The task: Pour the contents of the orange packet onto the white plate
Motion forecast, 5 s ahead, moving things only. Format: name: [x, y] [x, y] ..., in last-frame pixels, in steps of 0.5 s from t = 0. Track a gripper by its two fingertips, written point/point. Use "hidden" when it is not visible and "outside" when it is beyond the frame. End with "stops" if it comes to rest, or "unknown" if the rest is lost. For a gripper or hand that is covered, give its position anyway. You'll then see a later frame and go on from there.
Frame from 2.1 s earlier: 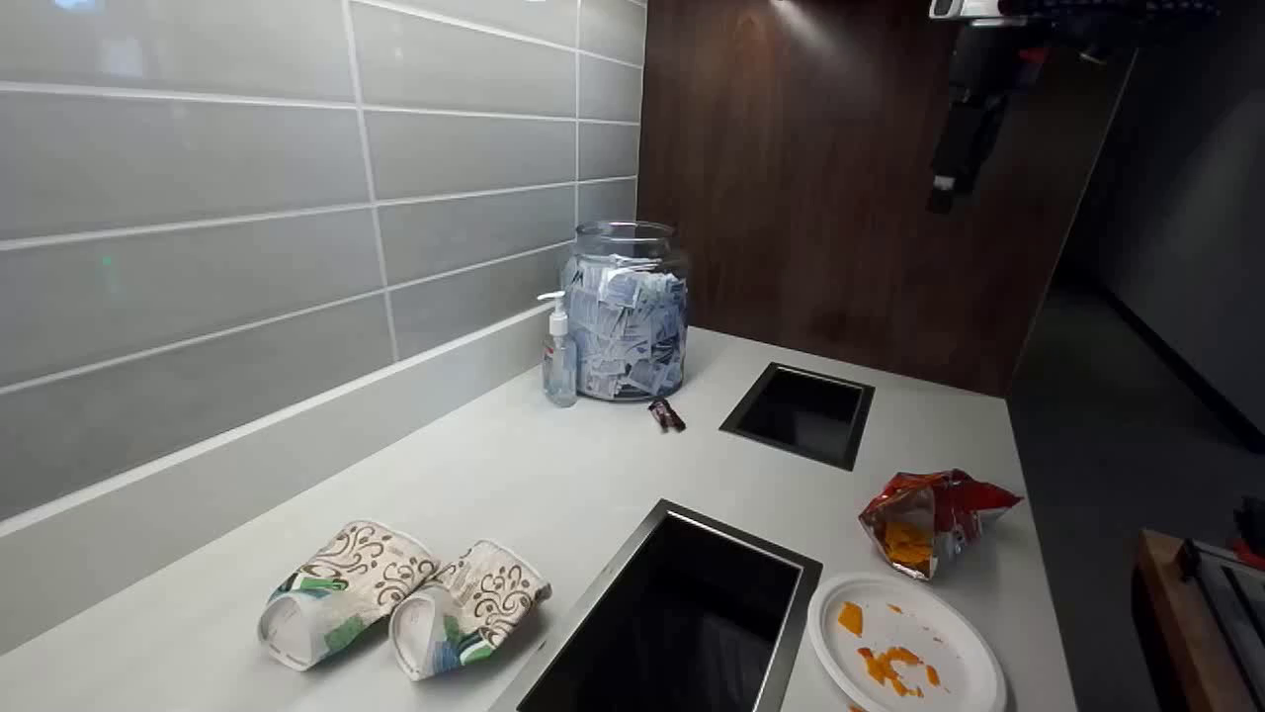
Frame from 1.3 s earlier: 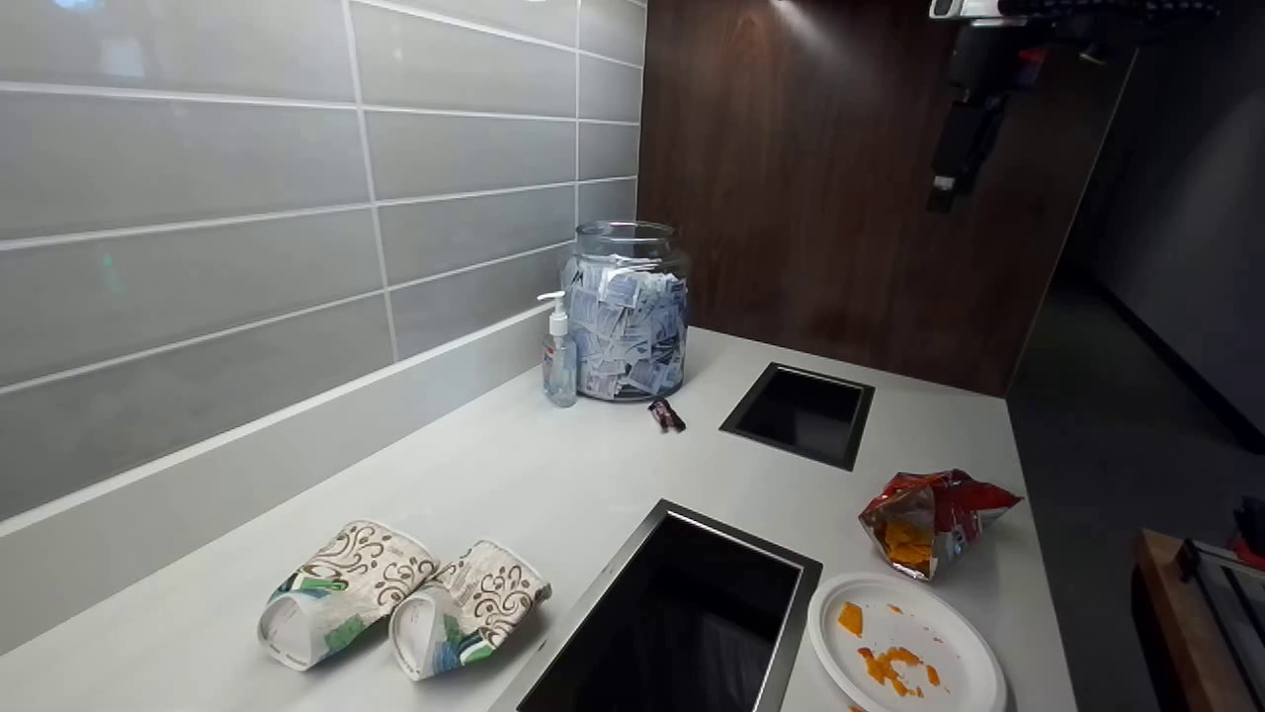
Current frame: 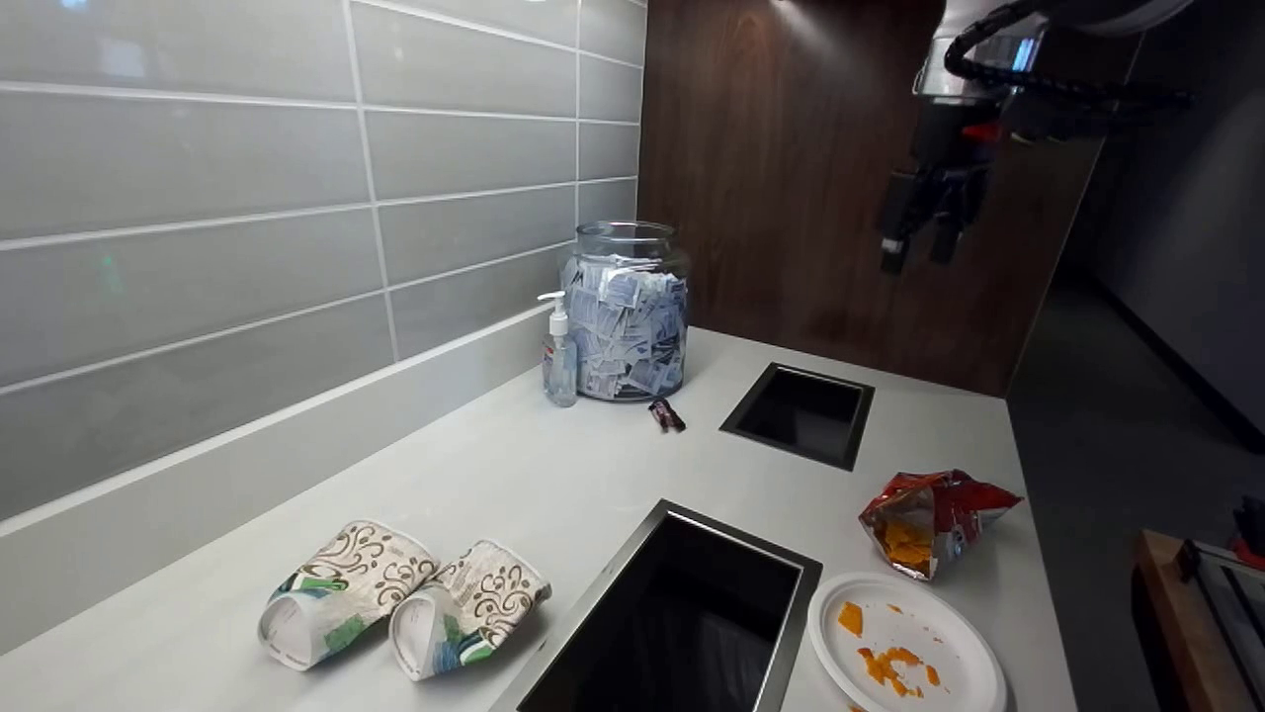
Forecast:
orange Doritos packet: [935, 520] [935, 520] [935, 520] [935, 520] [935, 520] [935, 520] [935, 520] [930, 520] [917, 516] [906, 496] [897, 471]
orange tortilla chips: [907, 542] [907, 542] [907, 542] [907, 542] [907, 542] [907, 542] [907, 542] [904, 540] [914, 544] [917, 534] [917, 519]
gripper: [937, 263]/[893, 274] [947, 336]/[879, 341] [998, 397]/[915, 394] [1002, 405]/[918, 401] [1005, 442]/[917, 438] [982, 466]/[897, 456] [964, 480]/[879, 464] [949, 484]/[892, 471] [924, 483]/[916, 481] [912, 470]/[911, 470] [900, 438]/[899, 438]

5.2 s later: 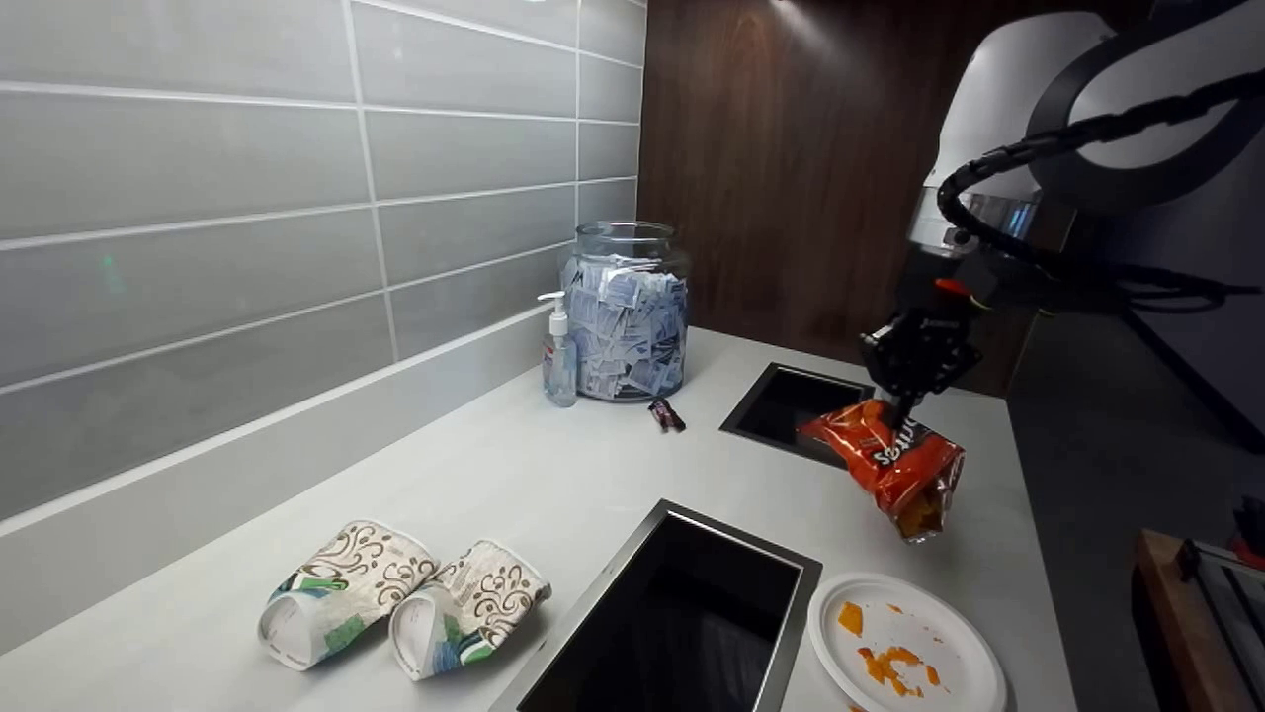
orange Doritos packet: [893, 461] [870, 461] [852, 467] [844, 490] [838, 489] [805, 465] [791, 450] [824, 456] [847, 451] [871, 445] [896, 438]
orange tortilla chips: [917, 512] hidden hidden hidden hidden hidden [842, 611] [842, 611] [849, 615] [874, 630] [900, 645]
gripper: [892, 427]/[891, 427] [864, 428]/[864, 428] [849, 438]/[849, 438] [841, 457]/[840, 457] [831, 460]/[831, 461] [788, 420]/[787, 421] [792, 424]/[792, 425] [825, 427]/[825, 427] [857, 422]/[857, 423] [894, 415]/[893, 416] [899, 402]/[899, 403]

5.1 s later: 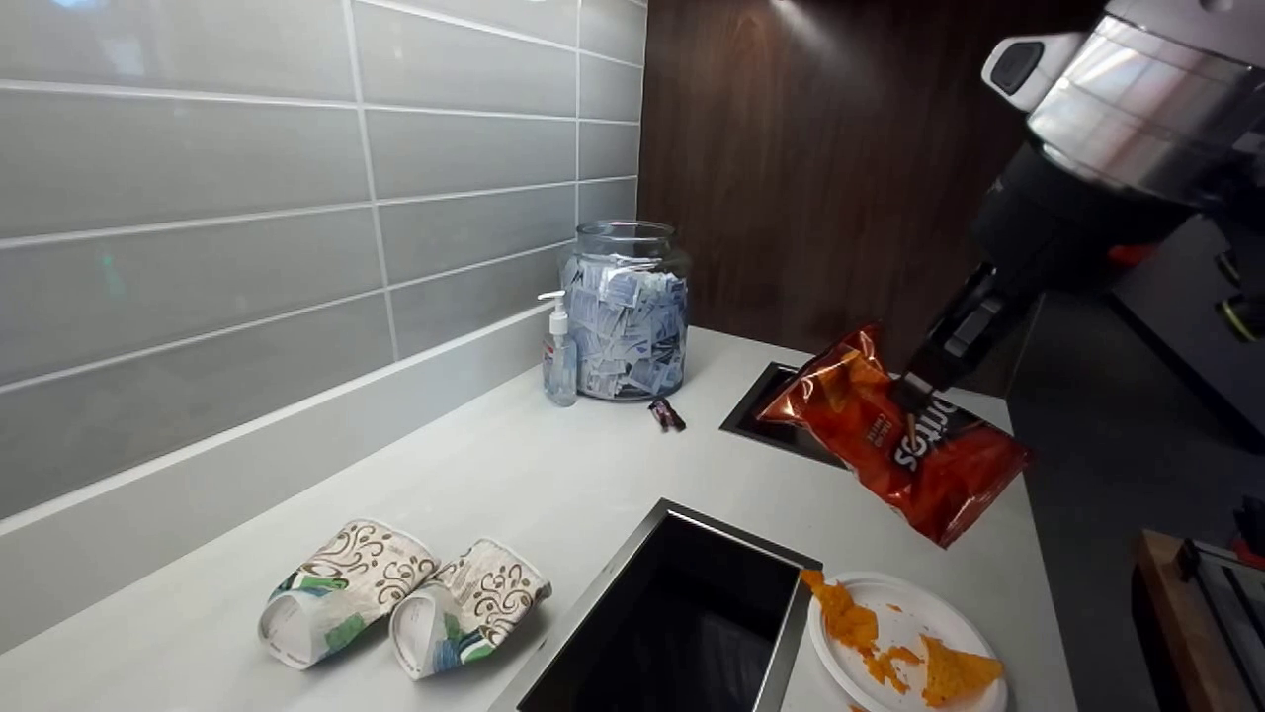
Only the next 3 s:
orange Doritos packet: [899, 437] [919, 445] [939, 452] [919, 452] [875, 476] stops
gripper: [899, 400]/[899, 401] [928, 406]/[928, 406] [940, 421]/[940, 421] [915, 427]/[915, 428] [876, 434]/[873, 439] [865, 410]/[845, 439] [872, 398]/[842, 441]

